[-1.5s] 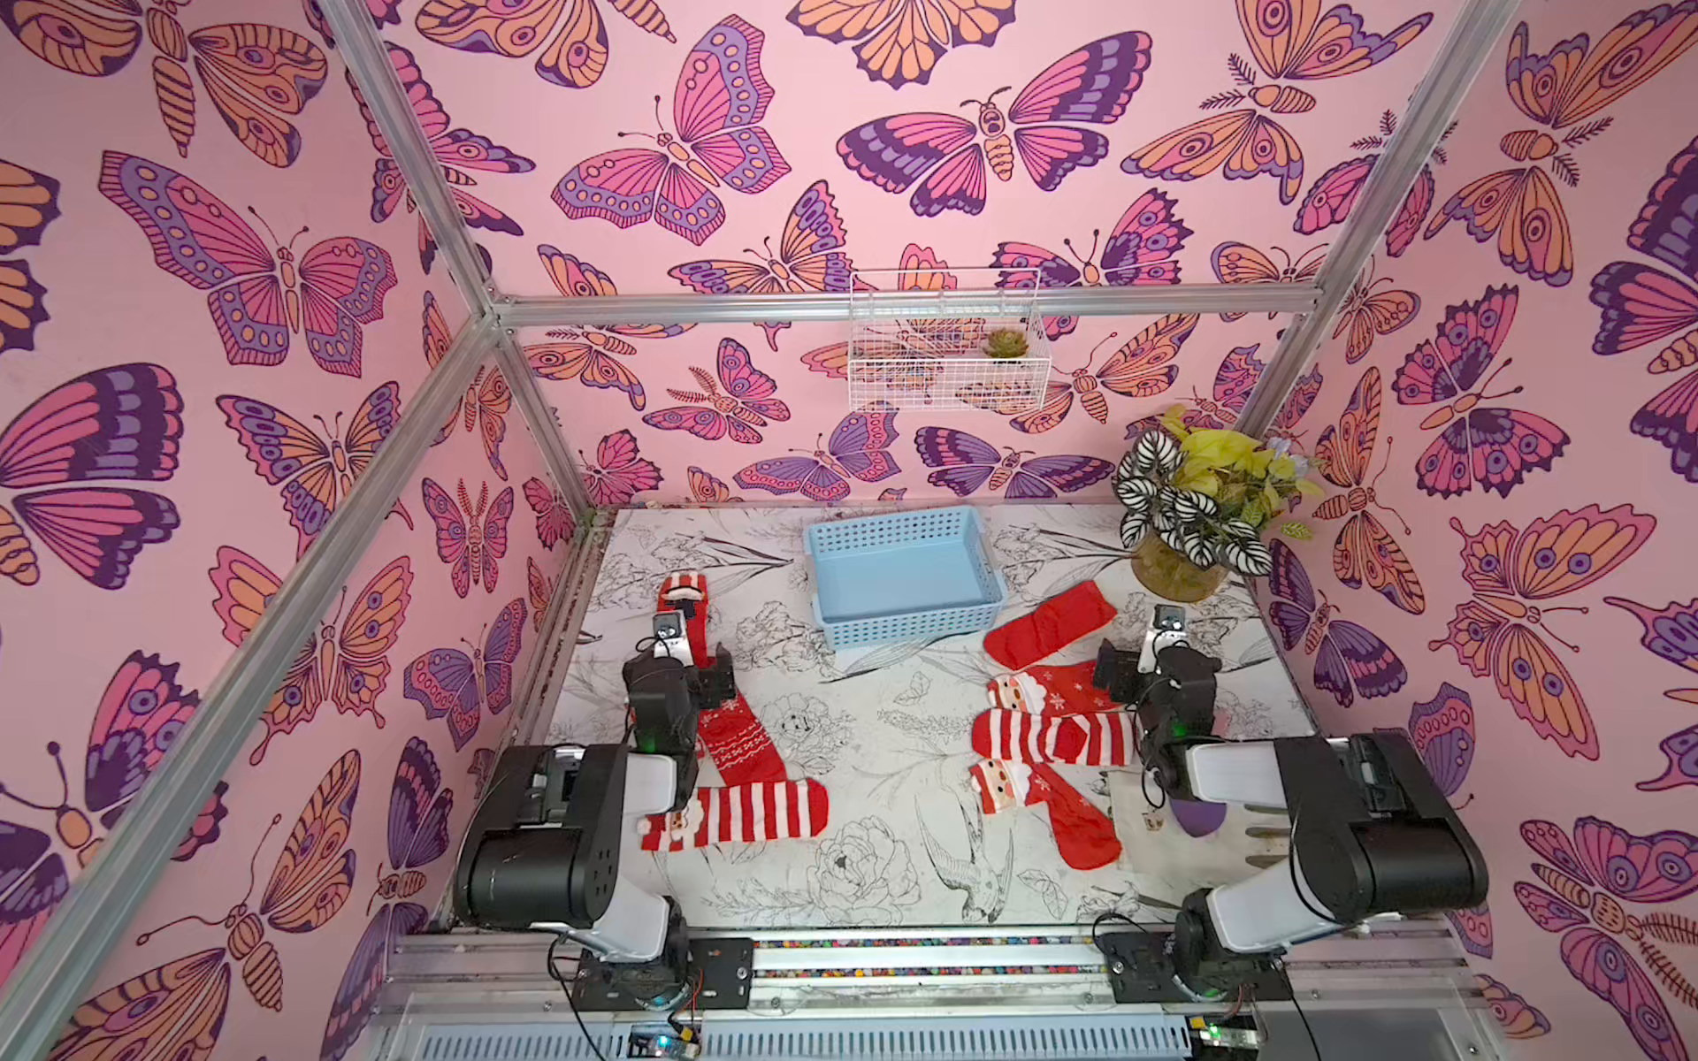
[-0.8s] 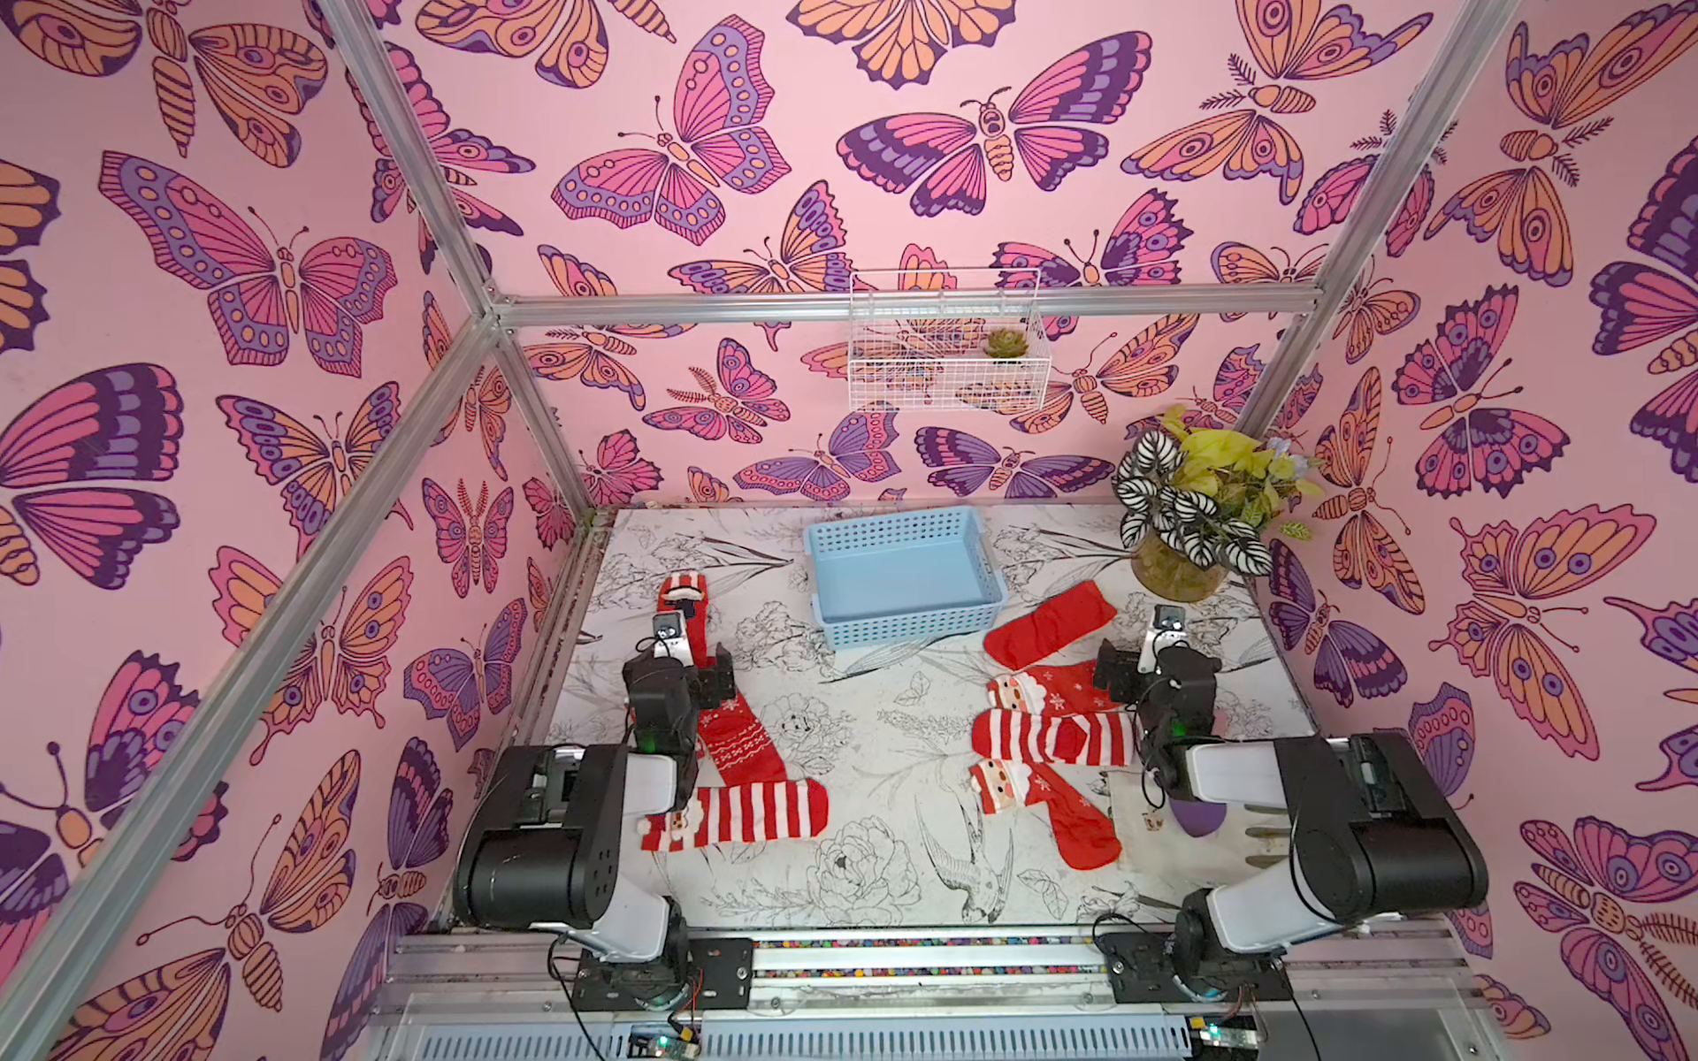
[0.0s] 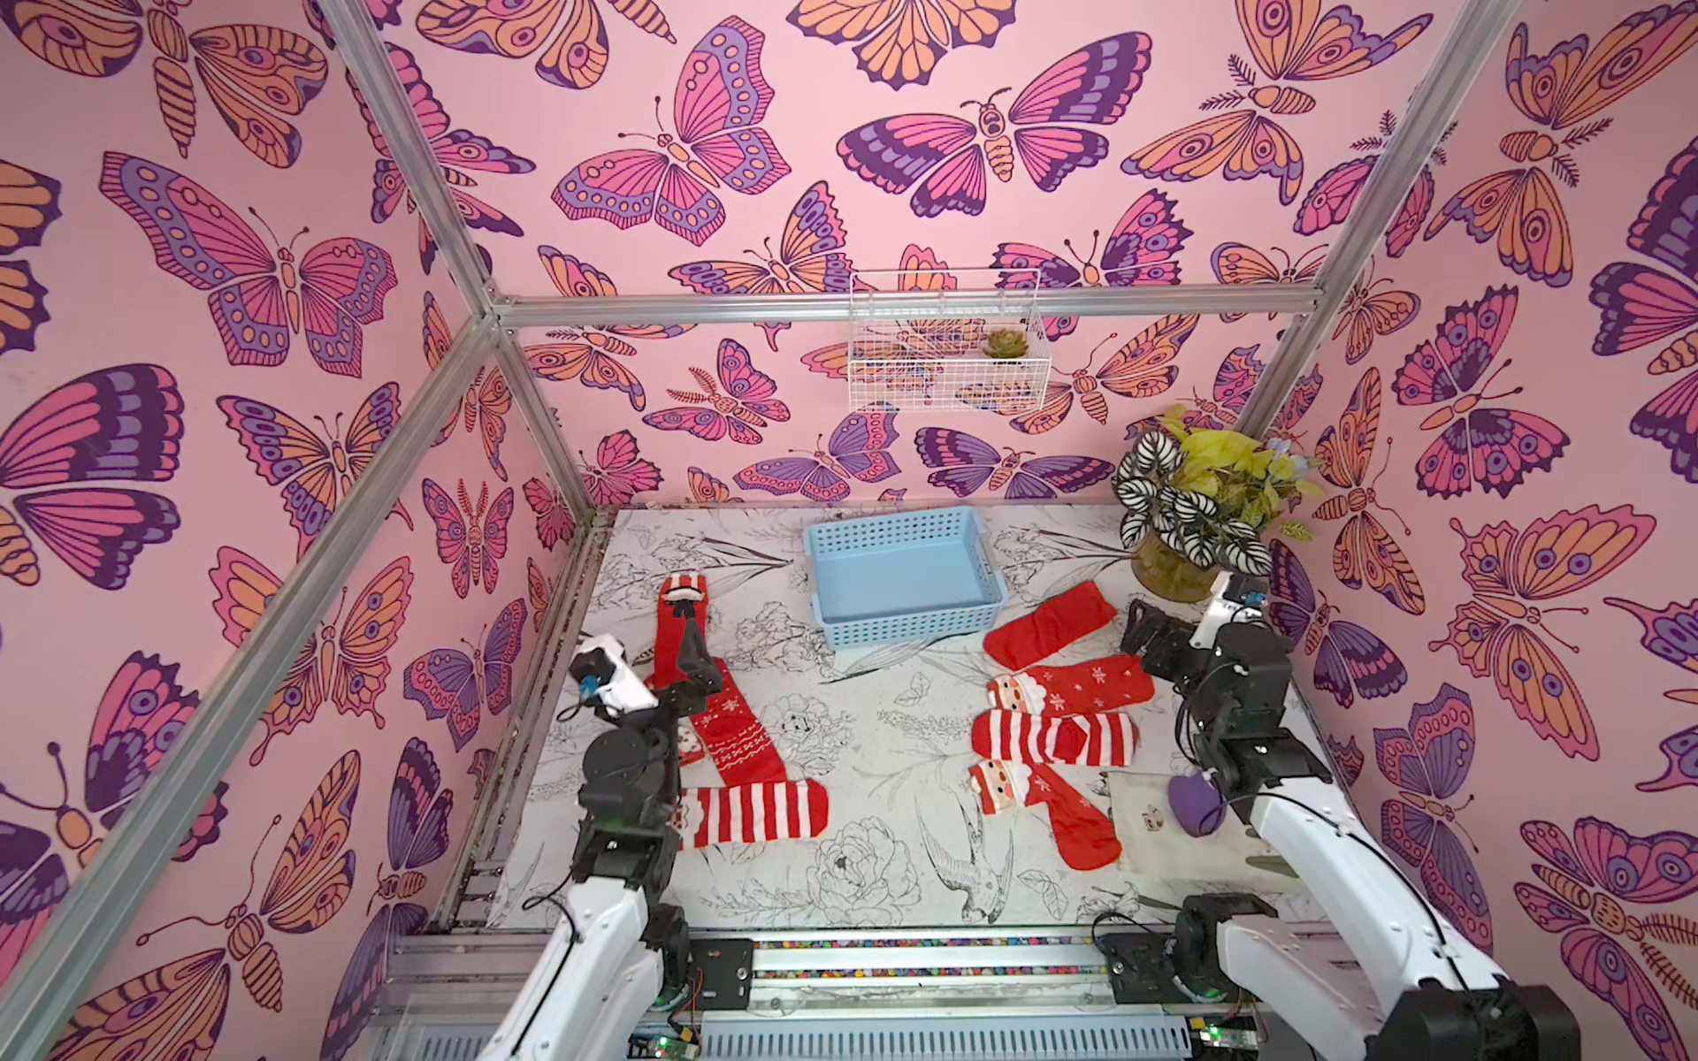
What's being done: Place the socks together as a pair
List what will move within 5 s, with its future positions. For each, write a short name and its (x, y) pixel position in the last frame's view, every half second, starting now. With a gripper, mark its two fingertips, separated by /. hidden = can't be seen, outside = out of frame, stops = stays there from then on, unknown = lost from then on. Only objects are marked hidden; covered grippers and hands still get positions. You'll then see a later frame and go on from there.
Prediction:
red snowflake Santa sock: (1053, 806) (1053, 806) (1053, 806) (1053, 806) (1053, 806) (1051, 805) (1047, 803) (1035, 793) (1106, 788) (984, 830) (968, 824)
robot's left gripper: (623, 644)/(691, 622) (726, 691)/(767, 675) (895, 770)/(946, 767) (961, 804)/(994, 798) (976, 810)/(997, 805) (983, 801)/(992, 798) (1012, 788)/(1014, 787) (1048, 752)/(1050, 753) (1113, 754)/(1115, 755) (903, 818)/(905, 818) (849, 786)/(875, 792)
robot's right gripper: (1135, 602)/(1198, 624) (1111, 658)/(1161, 688) (1092, 688)/(1128, 706) (1102, 686)/(1139, 704) (1103, 687)/(1139, 706) (1102, 688)/(1139, 706) (1110, 683)/(1148, 702) (1118, 688)/(1157, 709) stops

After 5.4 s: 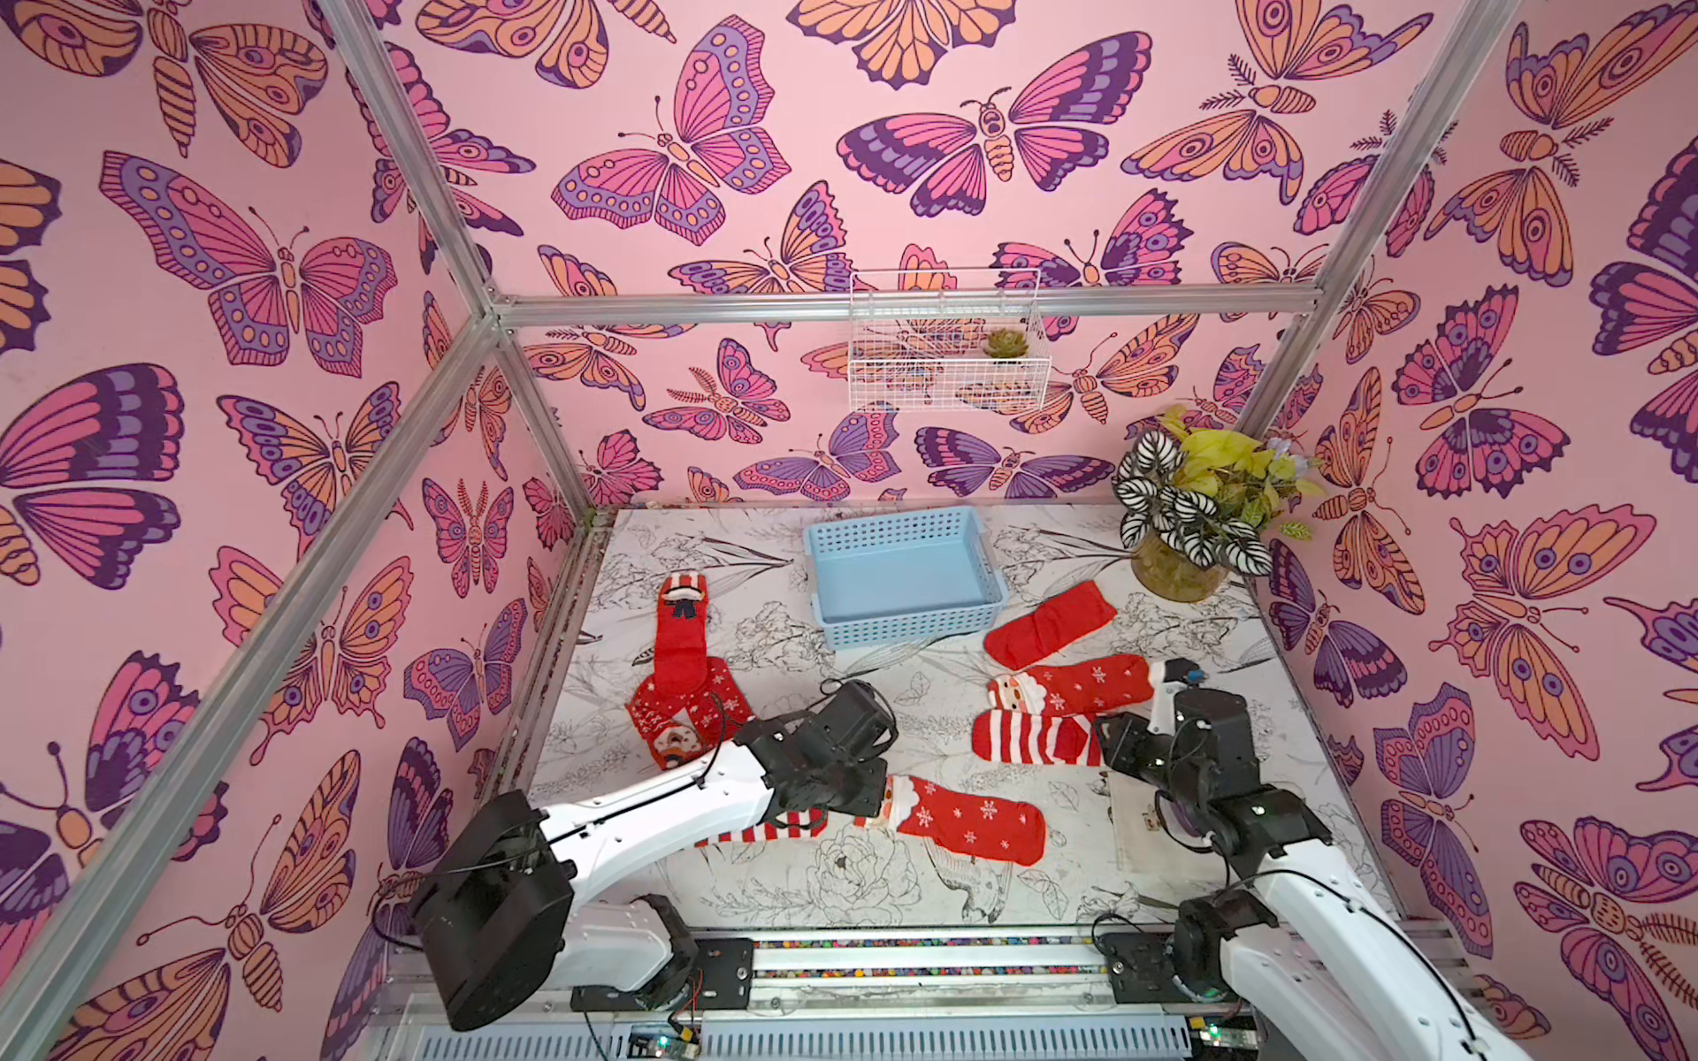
robot's left gripper: (862, 788)/(878, 790) (889, 810)/(891, 811) (888, 805)/(890, 806) (886, 805)/(888, 805) (875, 813)/(876, 813) (901, 732)/(905, 733) (945, 693)/(967, 695) (983, 699)/(1015, 700) (993, 701)/(1022, 701) (1019, 685)/(1020, 685) (1056, 652)/(1058, 652)
robot's right gripper: (1092, 719)/(1105, 724) (1024, 805)/(1025, 805) (1024, 800)/(1024, 800) (1036, 784)/(1037, 784) (1023, 772)/(1024, 772) (1040, 705)/(1041, 705) (1101, 705)/(1120, 708) (1111, 702)/(1135, 707) (1106, 700)/(1130, 706) (1100, 702)/(1123, 707) (1121, 698)/(1144, 704)

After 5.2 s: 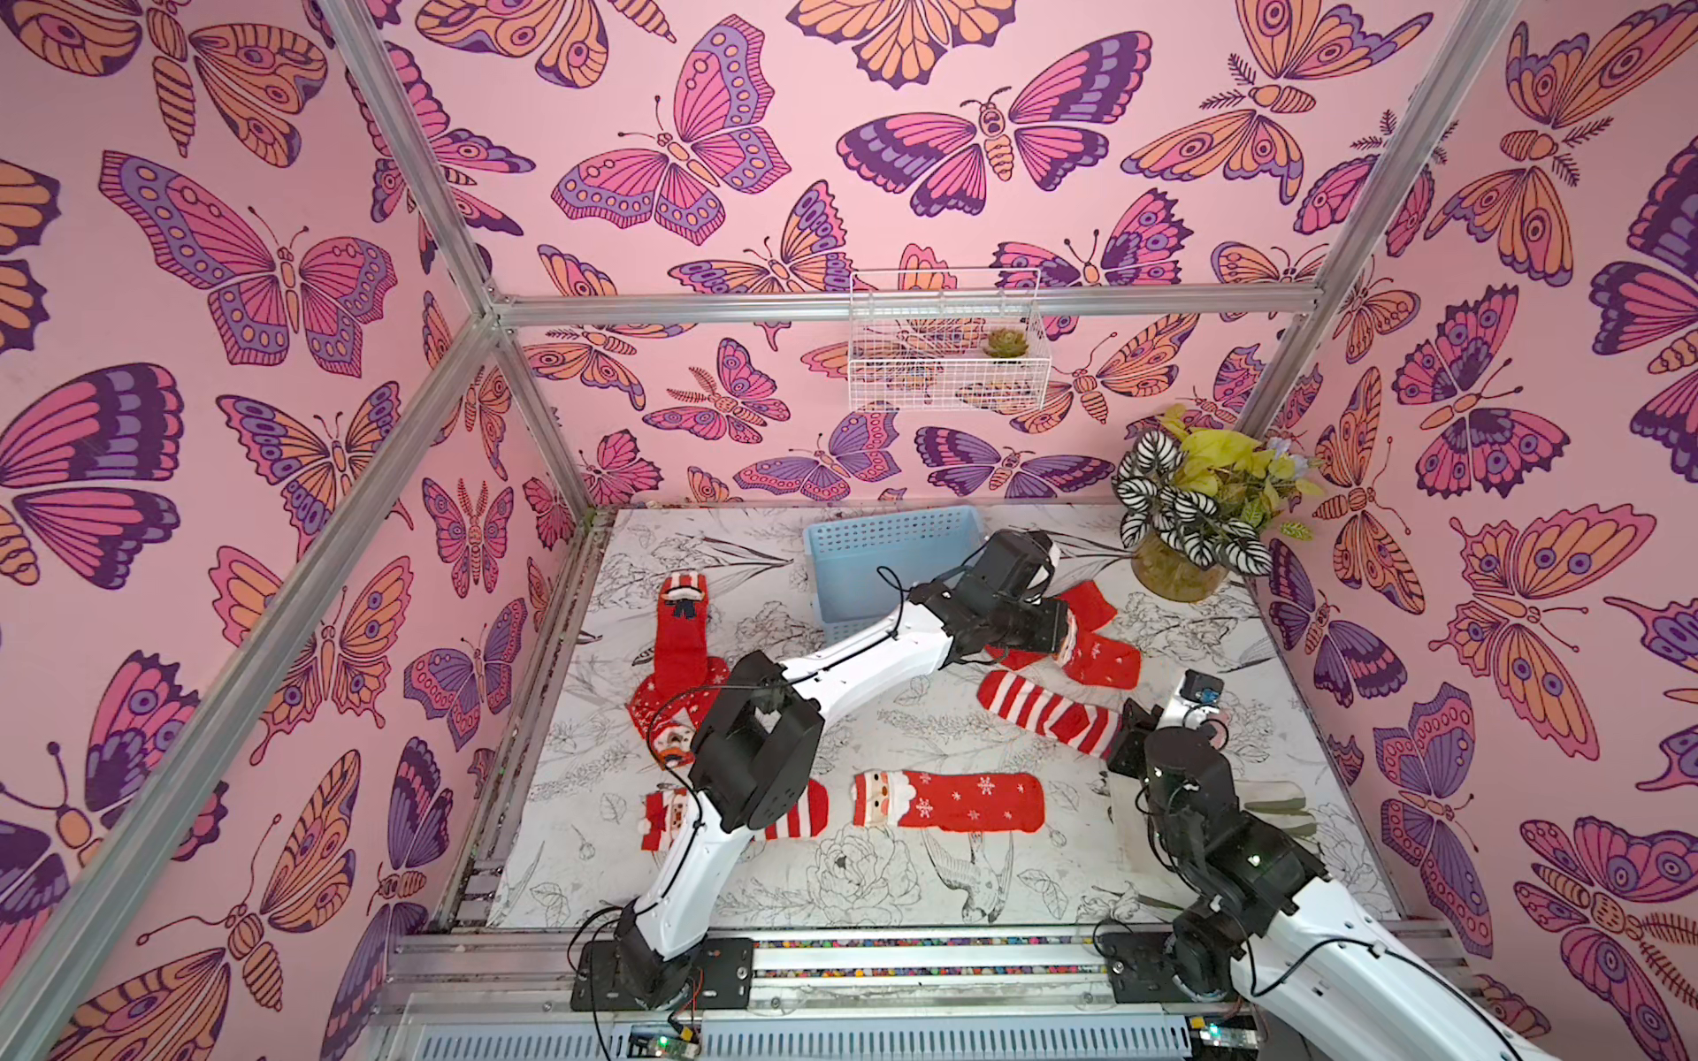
red snowflake Santa sock: (1090, 650) (1023, 644) (1008, 692) (1073, 771) (990, 798) (990, 798) (990, 798) (990, 798) (977, 797) (965, 795) (955, 794)
robot's left gripper: (1069, 632)/(1072, 632) (1038, 616)/(1040, 617) (1020, 664)/(1022, 665) (1014, 745)/(1015, 746) (930, 781)/(932, 782) (925, 779)/(926, 779) (912, 782)/(914, 783) (908, 783)/(910, 783) (873, 780)/(875, 781) (853, 780)/(855, 780) (847, 787)/(849, 788)
robot's right gripper: (1126, 700)/(1150, 707) (1137, 701)/(1161, 709) (1146, 709)/(1168, 719) (1180, 717)/(1203, 730) (1092, 760)/(1118, 770) (1065, 781)/(1091, 794) (1064, 785)/(1084, 795) (1067, 795)/(1068, 796) (1038, 779)/(1039, 779) stops

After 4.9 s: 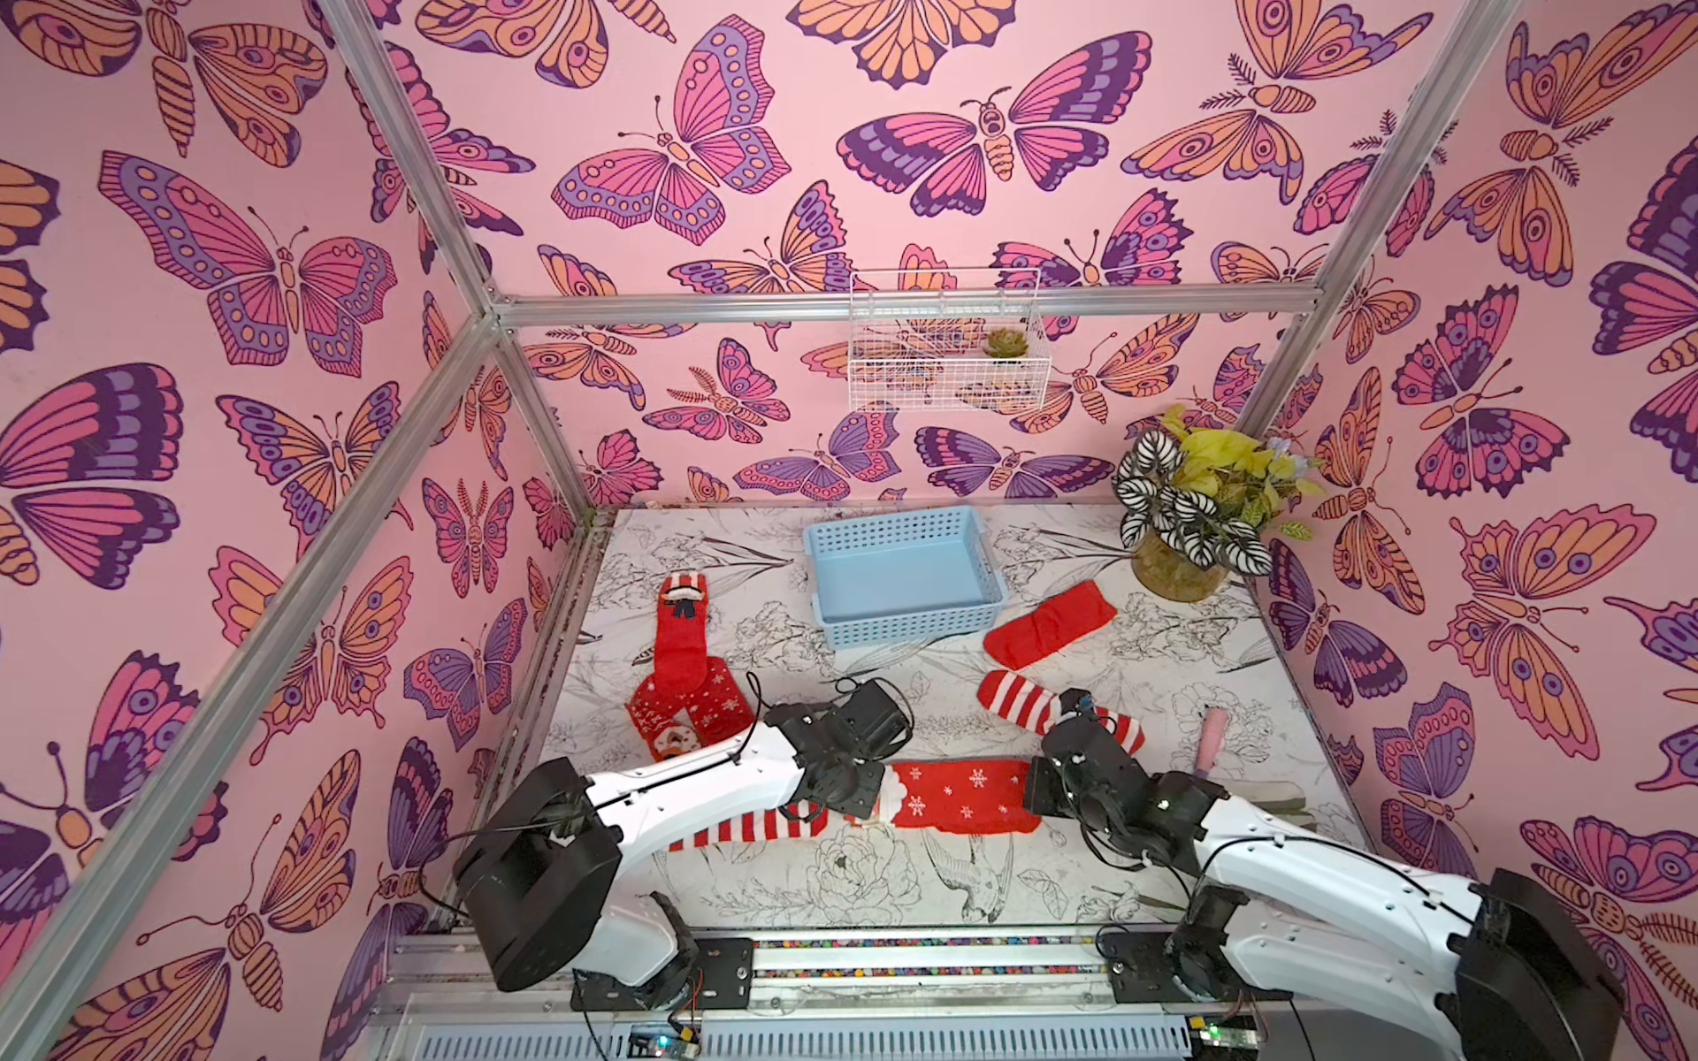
red snowflake Santa sock: (950, 801) (950, 801) (950, 801) (950, 801) (950, 801) (954, 801) (962, 806) (968, 790) (947, 692) (926, 589) (918, 562)
red snowflake Santa sock: (955, 793) (955, 795) (955, 797) (955, 798) (955, 798) (957, 798) (962, 803) (968, 788) (947, 689) (926, 586) (918, 560)
robot's left gripper: (847, 787)/(849, 788) (849, 788)/(850, 789) (852, 790)/(854, 791) (831, 780)/(876, 792) (837, 797)/(887, 800) (866, 804)/(897, 803) (877, 812)/(880, 812) (882, 791)/(884, 792) (880, 715)/(883, 715) (855, 605)/(857, 605) (847, 579)/(850, 579)
robot's right gripper: (1027, 771)/(1028, 771) (1029, 774)/(1030, 774) (1032, 779)/(1033, 779) (1023, 772)/(1050, 777) (1022, 782)/(1052, 791) (1014, 784)/(1041, 792) (1032, 793)/(1033, 793) (1036, 770)/(1038, 770) (1012, 678)/(1014, 678) (989, 555)/(991, 555) (974, 531)/(975, 532)

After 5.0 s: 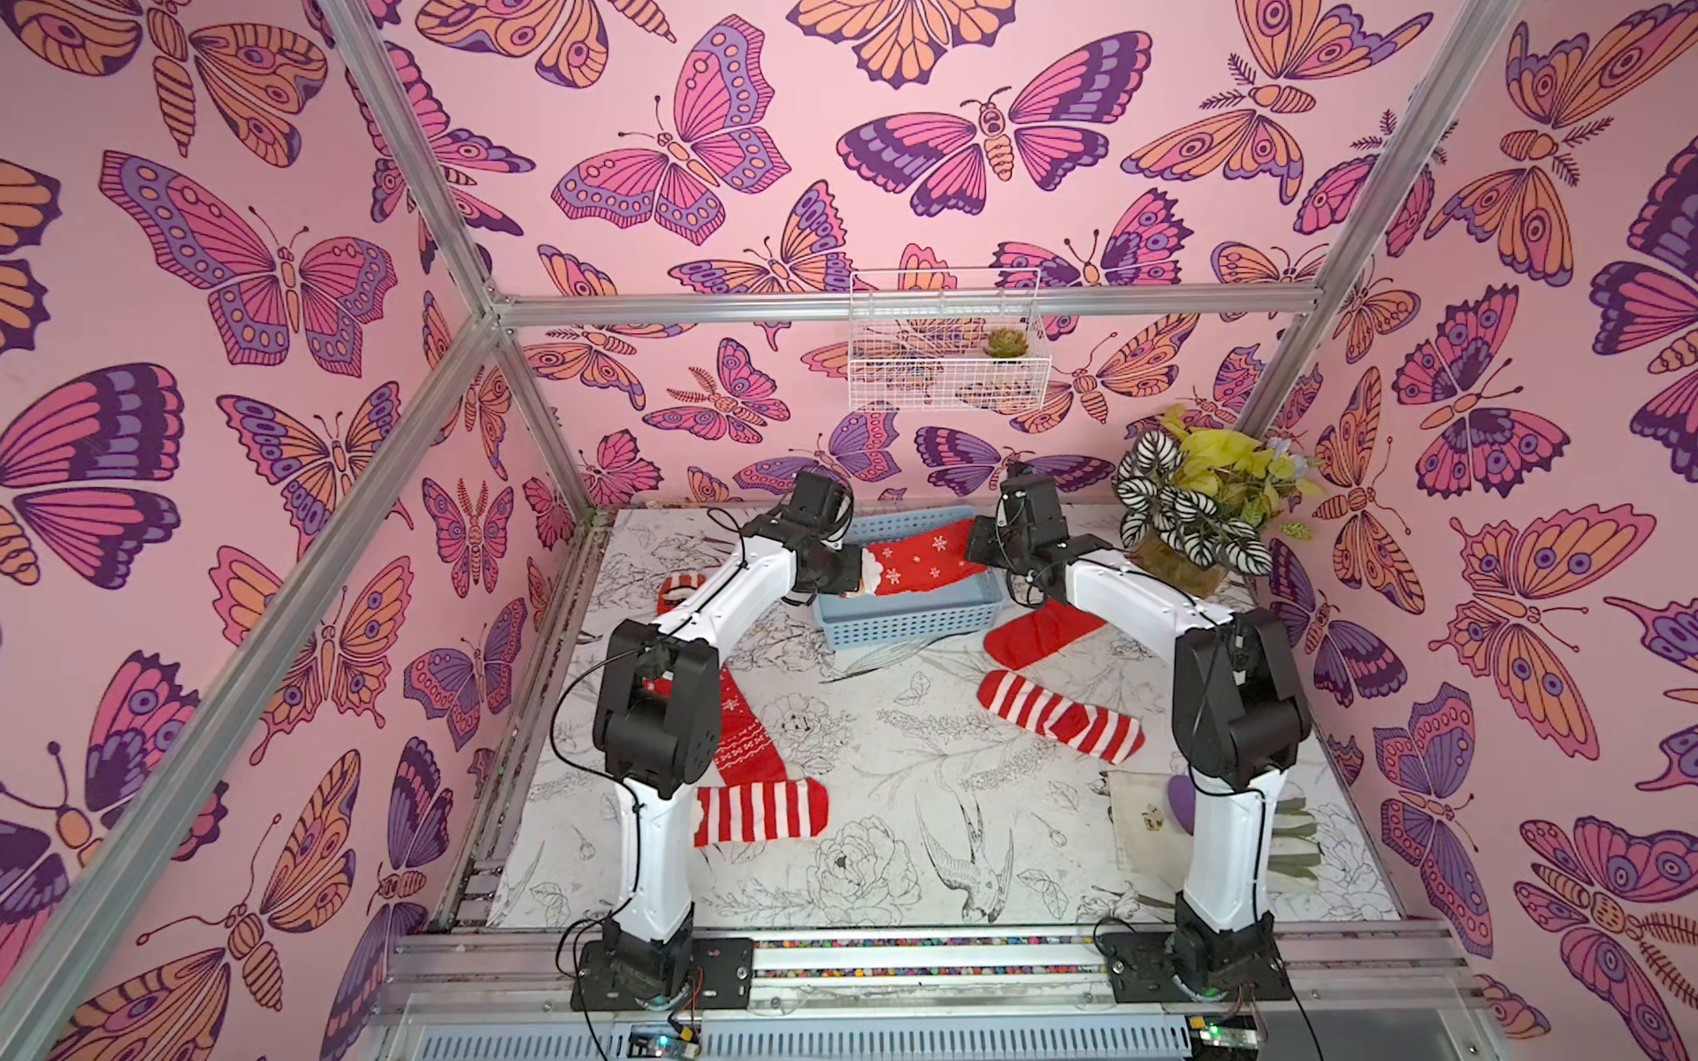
red and white striped sock: (735, 814) (735, 814) (735, 814) (735, 814) (735, 814) (735, 814) (735, 814) (735, 814) (735, 814) (769, 806) (873, 767)
robot's left gripper: (847, 579)/(850, 579) (836, 575)/(866, 577) (824, 543)/(872, 544) (806, 665)/(849, 666) (782, 769)/(820, 760) (769, 800)/(803, 784) (770, 804)/(801, 789) (771, 810)/(787, 803) (775, 825)/(784, 822) (784, 790)/(813, 782) (787, 754)/(821, 745)
robot's right gripper: (974, 531)/(975, 532) (957, 530)/(966, 532) (982, 513)/(1002, 517) (967, 643)/(988, 645) (903, 766)/(923, 765) (847, 807)/(862, 806) (824, 808)/(839, 808) (819, 803)/(833, 803) (813, 799)/(823, 799) (824, 784)/(825, 784) (860, 748)/(861, 748)

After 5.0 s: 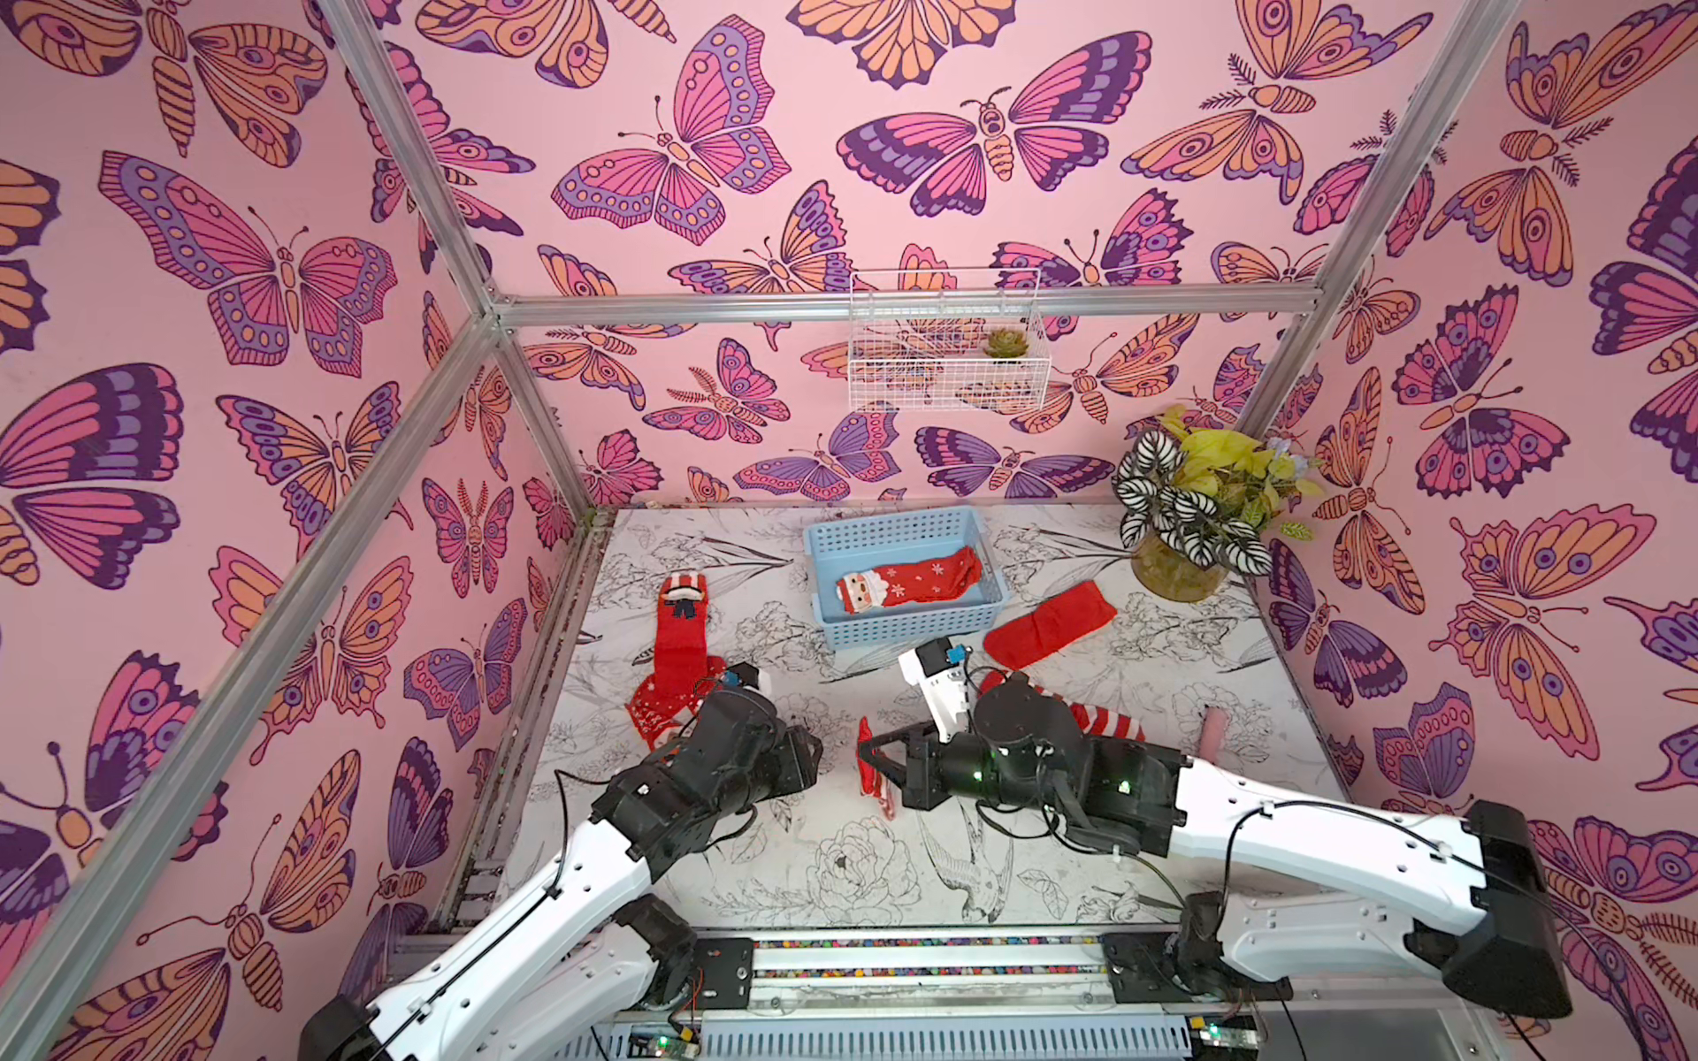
red and white striped sock: (873, 767) (908, 768) (943, 769) stops
red and white striped sock: (1059, 714) (1059, 714) (1059, 714) (1059, 714) (1059, 714) (1059, 714) (1063, 718) (1064, 719) (1059, 716) (1028, 706) (947, 708)
robot's left gripper: (787, 754)/(821, 745) (759, 756)/(794, 746) (769, 771)/(812, 759) (838, 782)/(875, 773) (847, 783)/(879, 777) (861, 779)/(864, 778) (846, 789)/(870, 784) (822, 779)/(859, 771) (809, 778)/(844, 770) (787, 762)/(818, 750) (774, 756)/(803, 741)
robot's right gripper: (860, 748)/(861, 748) (884, 726)/(885, 726) (1042, 747)/(1076, 755) (994, 753)/(1001, 754) (975, 735)/(983, 736) (992, 685)/(1013, 686) (976, 676)/(997, 676) (975, 683)/(992, 683) (979, 686)/(980, 686) (1001, 637)/(1002, 637) (875, 648)/(876, 648)

